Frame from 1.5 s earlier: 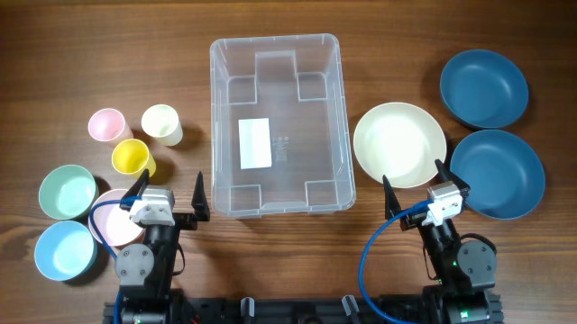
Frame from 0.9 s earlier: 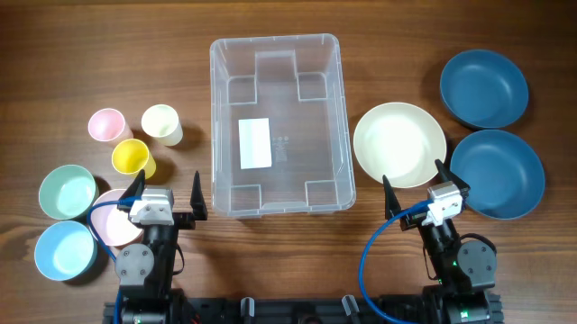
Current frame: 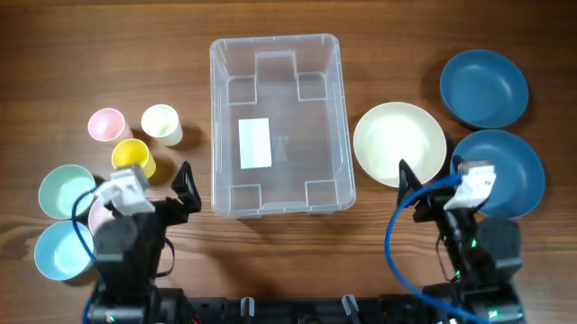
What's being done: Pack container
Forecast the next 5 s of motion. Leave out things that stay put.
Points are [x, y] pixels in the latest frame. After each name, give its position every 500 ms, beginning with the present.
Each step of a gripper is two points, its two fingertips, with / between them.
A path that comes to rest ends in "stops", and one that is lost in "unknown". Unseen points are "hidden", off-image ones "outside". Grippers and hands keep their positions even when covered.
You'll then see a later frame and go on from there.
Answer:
large cream bowl: [399, 145] [399, 145] [399, 145] [399, 145] [396, 137] [393, 129] [378, 119] [318, 102] [279, 98] [282, 107] [282, 109]
robot's left gripper: [140, 174]/[186, 165] [150, 166]/[196, 152] [149, 161]/[195, 147] [149, 161]/[195, 146] [149, 161]/[195, 146] [149, 161]/[195, 146] [149, 158]/[195, 143] [143, 165]/[190, 147] [125, 155]/[172, 133] stops
robot's right gripper: [404, 162]/[453, 157] [399, 123]/[447, 125] [427, 123]/[468, 127] [430, 127]/[450, 129] [430, 133]/[441, 134] [434, 135]/[434, 135] [438, 119]/[438, 119] [378, 49]/[378, 49] [317, 76]/[319, 75] [401, 12]/[437, 12] [419, 90]/[453, 90]

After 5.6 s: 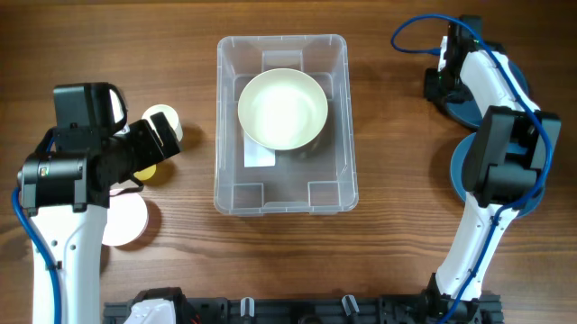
large dark blue bowl: [484, 88] [489, 87] [323, 16] [274, 90] [281, 93] [287, 97] stops
large dark blue bowl: [498, 174] [498, 174] [498, 174] [498, 174] [498, 174] [498, 174] [477, 146] [456, 117] [453, 112] [453, 113] [456, 119]
robot's right gripper: [433, 96]/[445, 97] [443, 81]/[444, 81] [288, 76]/[289, 75] [261, 127]/[262, 121] [404, 46]/[438, 42] [450, 133]/[475, 155] [457, 149]/[458, 150] [401, 50]/[402, 50] [407, 66]/[424, 67] [403, 105]/[420, 108] [414, 114]/[415, 114]

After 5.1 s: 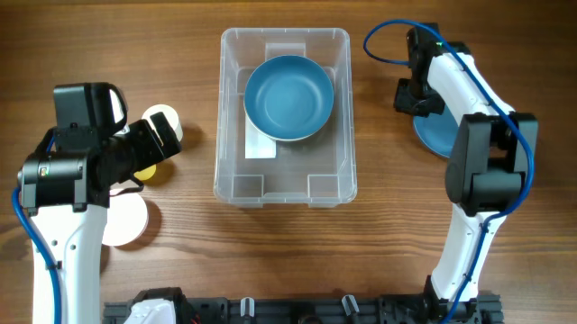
large dark blue bowl: [456, 120] [380, 99] [280, 76] [293, 95] stops
cream cup: [162, 124] [162, 124] [162, 124] [162, 124] [162, 124] [162, 125] [163, 127] [208, 123] [313, 141] [318, 153] [322, 164]
robot's left gripper: [125, 155]/[172, 133] [125, 155]/[172, 133] [125, 155]/[172, 133] [125, 155]/[172, 133] [134, 111]/[177, 89] [163, 126]/[200, 110] [180, 124]/[187, 122] [186, 88]/[186, 88] [334, 144]/[335, 144] [339, 179]/[341, 179] [290, 145]/[325, 147]
robot's right gripper: [414, 113]/[416, 113] [319, 45]/[320, 44] [264, 113]/[267, 107] [352, 51]/[386, 36] [429, 75]/[465, 89] [428, 75]/[465, 89] [428, 75]/[465, 89] [433, 75]/[471, 89] [466, 81]/[503, 101] stops

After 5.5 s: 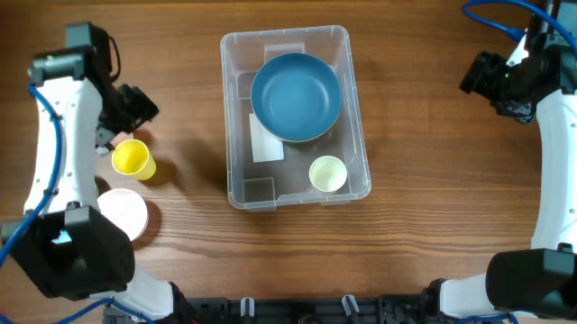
yellow cup: [133, 159] [142, 149] [205, 115] [320, 154] [326, 170] stops
pink cup: [110, 128] hidden hidden [110, 128] [110, 128] hidden hidden hidden [326, 162] [328, 171] [325, 171]
robot's left gripper: [114, 144]/[147, 119] [152, 153]/[158, 149] [251, 95]/[251, 95] [347, 161]/[347, 161] [259, 123]/[293, 119] [110, 129]/[139, 108] [128, 122]/[128, 122] [318, 128]/[318, 128] [348, 165]/[348, 165] [288, 124]/[304, 124] [137, 89]/[152, 79]
robot's right gripper: [466, 81]/[503, 101] [466, 82]/[503, 102] [465, 82]/[503, 102] [465, 82]/[503, 102] [465, 82]/[503, 103] [465, 83]/[503, 104] [465, 84]/[503, 104] [465, 84]/[503, 105] [464, 86]/[502, 106] [460, 93]/[495, 108] [368, 164]/[372, 164]

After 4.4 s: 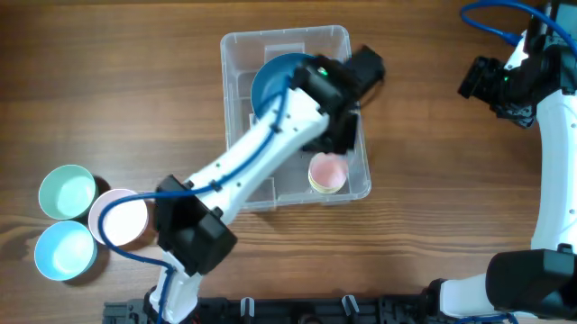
small pink bowl: [118, 217] [118, 217] [118, 217] [118, 217] [118, 217] [120, 212] [153, 186] [249, 159] [268, 166] stops
small mint green bowl: [68, 192] [68, 192] hidden hidden hidden hidden [64, 189] [64, 189] [64, 189] [64, 189] [116, 175]
robot's left gripper: [325, 153]/[341, 155] [137, 89]/[152, 79] [136, 90]/[153, 80] [103, 144]/[129, 127] [119, 208]/[144, 176] [133, 199]/[142, 189] [163, 142]/[163, 142] [280, 157]/[280, 156] [272, 176]/[289, 174] [69, 148]/[89, 121] [90, 179]/[96, 170]
robot's right gripper: [464, 87]/[502, 106] [383, 158]/[386, 159] [362, 162]/[369, 162] [417, 107]/[452, 113] [415, 109]/[452, 115] stops

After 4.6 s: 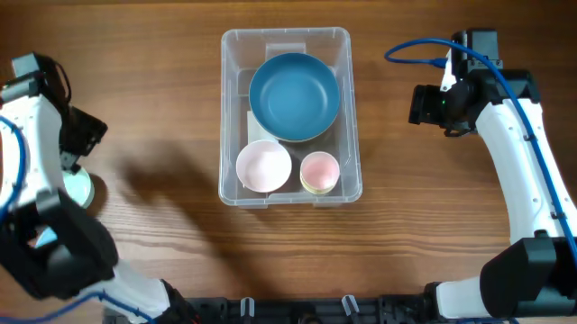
small mint green bowl: [64, 189] [129, 171] [194, 153] [234, 151] [258, 160] [262, 162] [262, 162] [263, 162] [263, 164] hidden hidden
small light blue bowl: [66, 250] [66, 250] [66, 250] [66, 250] [66, 250] [66, 250] [80, 238] [133, 213] [241, 170] [262, 162] [262, 162]
robot's left gripper: [77, 164]/[95, 140] [93, 176]/[94, 174] [147, 111]/[147, 111] [284, 156]/[285, 156] [130, 131]/[143, 121] [81, 245]/[90, 213] [93, 235]/[94, 232] [150, 126]/[150, 126] [283, 152]/[294, 151] [261, 147]/[298, 145] [138, 87]/[183, 65]
robot's right gripper: [415, 112]/[453, 118] [415, 113]/[453, 119] [415, 114]/[453, 119] [415, 114]/[453, 120] [415, 115]/[453, 121] [413, 115]/[451, 121] [412, 115]/[450, 121] [412, 114]/[450, 121] [412, 115]/[450, 121] [412, 114]/[450, 120] [386, 47]/[434, 48]

